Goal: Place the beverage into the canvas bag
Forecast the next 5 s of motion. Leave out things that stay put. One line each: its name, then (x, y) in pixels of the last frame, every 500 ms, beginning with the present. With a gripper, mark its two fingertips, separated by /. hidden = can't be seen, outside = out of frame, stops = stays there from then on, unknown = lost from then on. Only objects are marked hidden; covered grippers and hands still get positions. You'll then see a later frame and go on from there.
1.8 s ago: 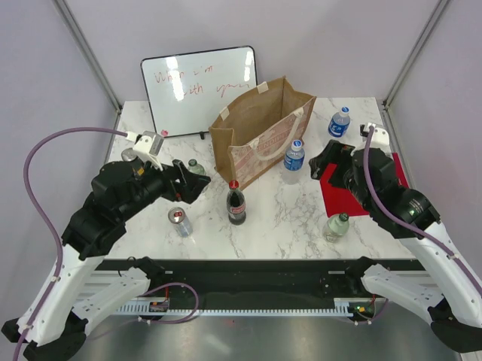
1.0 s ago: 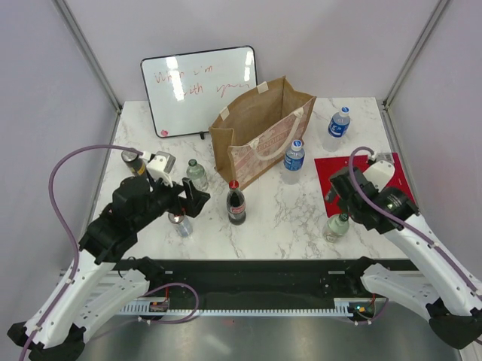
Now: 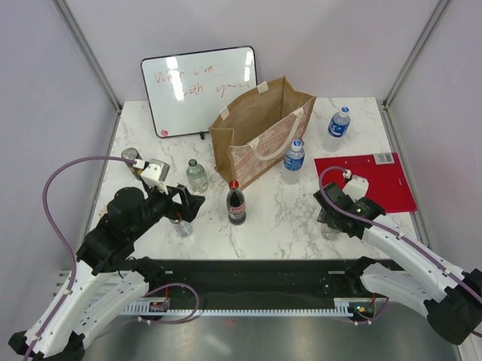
clear glass bottle with green cap: (332, 226) (313, 216) (305, 214) (301, 212) (303, 212) hidden hidden hidden hidden hidden hidden
robot's right gripper: (326, 218)/(346, 225) (299, 208)/(319, 208) (289, 211)/(313, 209) (290, 209)/(314, 207) (296, 210)/(316, 208) (282, 152)/(306, 148) (236, 100)/(258, 94) (240, 110)/(260, 104) (238, 129)/(255, 122) (237, 137)/(253, 131) (239, 146)/(255, 140)

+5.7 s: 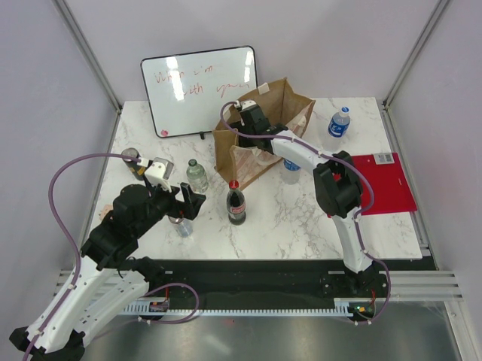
cola bottle with red cap: (236, 204) (236, 204) (236, 204) (236, 204) (237, 204) (240, 204) (242, 204) (244, 200) (241, 174) (246, 138) (262, 110)
robot's right gripper: (239, 146)/(255, 141) (237, 128)/(257, 122) (239, 115)/(261, 108) (222, 176)/(240, 161) (227, 198)/(244, 183) (225, 199)/(240, 187) (230, 197)/(242, 187) (238, 195)/(250, 185) (228, 155)/(241, 145) (232, 105)/(246, 95) (254, 80)/(267, 74)

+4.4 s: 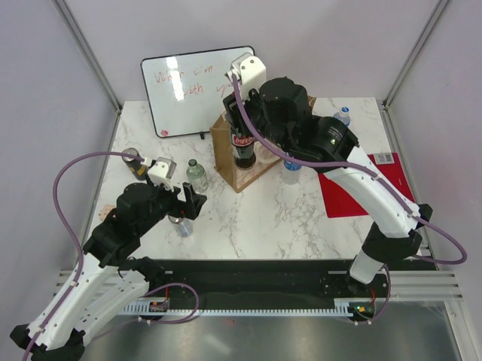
cola bottle with red cap: (242, 143) (259, 115) (263, 115) (264, 115) (265, 121) (262, 127) (259, 129) (259, 128) stops
robot's left gripper: (181, 189)/(205, 196) (181, 189)/(205, 196) (182, 189)/(206, 196) (182, 189)/(206, 196) (182, 189)/(206, 197) (182, 190)/(206, 197) (182, 190)/(206, 197) (183, 190)/(207, 197) (183, 190)/(207, 197) (180, 189)/(204, 197) (160, 188)/(184, 199)
robot's right gripper: (228, 113)/(242, 103) (252, 84)/(265, 78) (252, 83)/(263, 77) (259, 82)/(270, 78) (262, 103)/(271, 99) (257, 102)/(266, 99) (253, 111)/(261, 108) (250, 113)/(259, 109) (245, 100)/(262, 93) (218, 106)/(236, 97) (177, 131)/(194, 120)

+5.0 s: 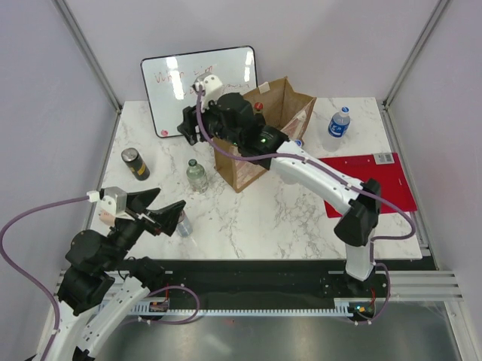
clear glass bottle with green cap: (197, 176) (197, 176) (197, 177) (197, 178) (197, 178) (202, 180) (218, 139) (253, 111) (253, 130) (254, 133) (252, 135)
robot's left gripper: (161, 188)/(184, 199) (159, 187)/(183, 198) (158, 187)/(182, 198) (159, 187)/(183, 198) (159, 187)/(182, 198) (158, 187)/(182, 197) (158, 186)/(183, 196) (177, 174)/(200, 178) (208, 149)/(229, 147) (225, 148)/(241, 145) (236, 144)/(236, 144)
robot's right gripper: (179, 128)/(196, 117) (178, 168)/(193, 155) (184, 176)/(198, 163) (186, 179)/(200, 165) (185, 180)/(201, 166) (190, 182)/(203, 169) (198, 143)/(214, 129) (245, 97)/(265, 88) (242, 125)/(259, 115) (246, 130)/(264, 121) (243, 132)/(259, 122)

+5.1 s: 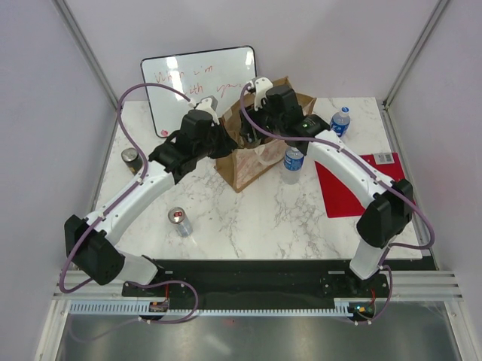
clear glass bottle with green cap: (252, 135) (249, 141) hidden hidden hidden hidden hidden (242, 153) stops
robot's left gripper: (236, 145)/(236, 145) (236, 145)/(236, 145) (236, 146)/(236, 146) (236, 148)/(236, 148) (237, 150)/(237, 150) (237, 151)/(237, 151) (236, 151)/(236, 151) (236, 151)/(236, 151) (236, 150)/(236, 150) (229, 150)/(240, 147) (208, 153)/(231, 152)
robot's right gripper: (242, 132)/(258, 123) (241, 141)/(257, 133) (239, 143)/(255, 135) (239, 147)/(254, 138) (239, 149)/(254, 141) (240, 150)/(255, 142) (242, 149)/(257, 141) (238, 146)/(256, 138) (237, 136)/(254, 129) (248, 114)/(269, 107) (283, 146)/(305, 139)

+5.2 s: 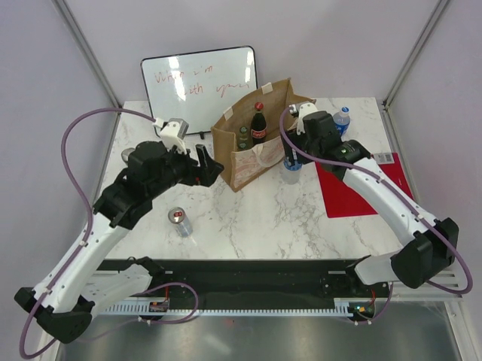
water bottle with blue label: (293, 162) (293, 162) (294, 163) (304, 159) (290, 124) (278, 97) (279, 108) (276, 115) (275, 124) stops
robot's left gripper: (198, 162)/(222, 166) (194, 183)/(218, 190) (192, 180)/(216, 188) stops
robot's right gripper: (287, 156)/(308, 148) (286, 157)/(305, 150) (287, 156)/(301, 150) (300, 154)/(311, 149) (304, 83)/(319, 78) (275, 92)/(287, 88) (275, 96)/(287, 92) (271, 109)/(282, 105) (270, 116)/(280, 112) stops

